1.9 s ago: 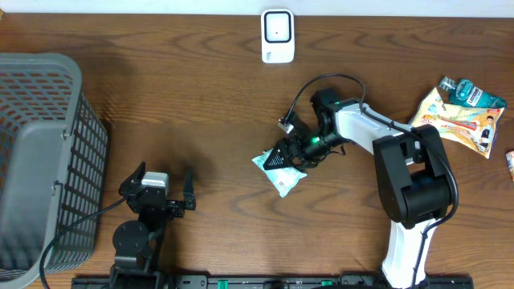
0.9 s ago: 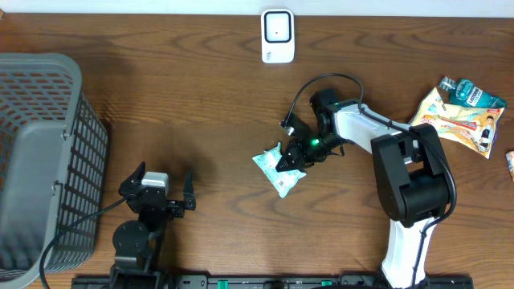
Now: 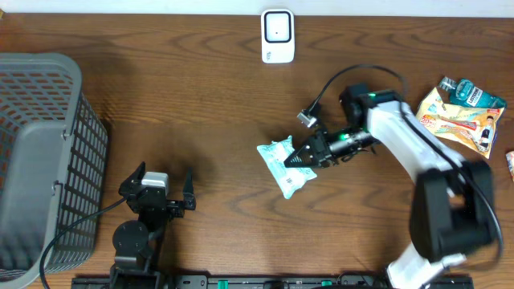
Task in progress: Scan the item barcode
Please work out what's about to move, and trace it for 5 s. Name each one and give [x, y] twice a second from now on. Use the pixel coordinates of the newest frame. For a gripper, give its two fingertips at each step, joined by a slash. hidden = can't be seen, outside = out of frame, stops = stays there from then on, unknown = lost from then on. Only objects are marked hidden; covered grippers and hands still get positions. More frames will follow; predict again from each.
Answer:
light teal wipes packet: [286, 166] [310, 165] [327, 169] hidden hidden [271, 12] [271, 13] [288, 26] [305, 38] hidden hidden
robot's right gripper: [288, 165]/[288, 165] [311, 165]/[311, 165] [324, 169]/[325, 169] [303, 124]/[304, 123] [292, 70]/[293, 70] [273, 12]/[273, 12] [272, 14]/[272, 14] [278, 31]/[278, 31] [366, 69]/[366, 68] [409, 139]/[409, 139] [439, 169]/[448, 177]

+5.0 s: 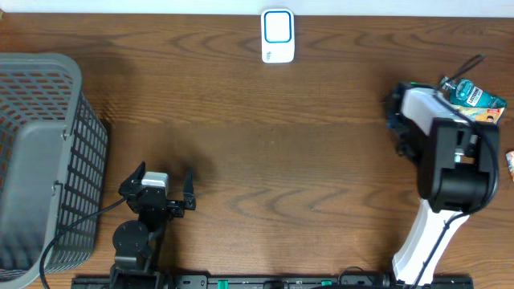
robot's right gripper: [439, 169]/[448, 177] [442, 135]/[472, 159] [387, 94]/[440, 101] [414, 127]/[477, 128] [423, 193]/[488, 192] [438, 277]/[504, 274] outside outside outside [425, 230]/[484, 229] [405, 186]/[459, 184]

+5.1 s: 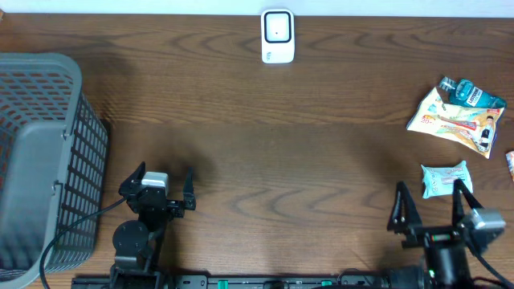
robot's right gripper: [400, 180]/[452, 178] [385, 157]/[429, 156] [385, 154]/[420, 159] [384, 158]/[419, 168] [383, 159]/[420, 167] [383, 159]/[420, 167] [383, 159]/[420, 167] [383, 159]/[420, 167] [384, 159]/[420, 167] [383, 159]/[420, 167] [385, 159]/[427, 167]

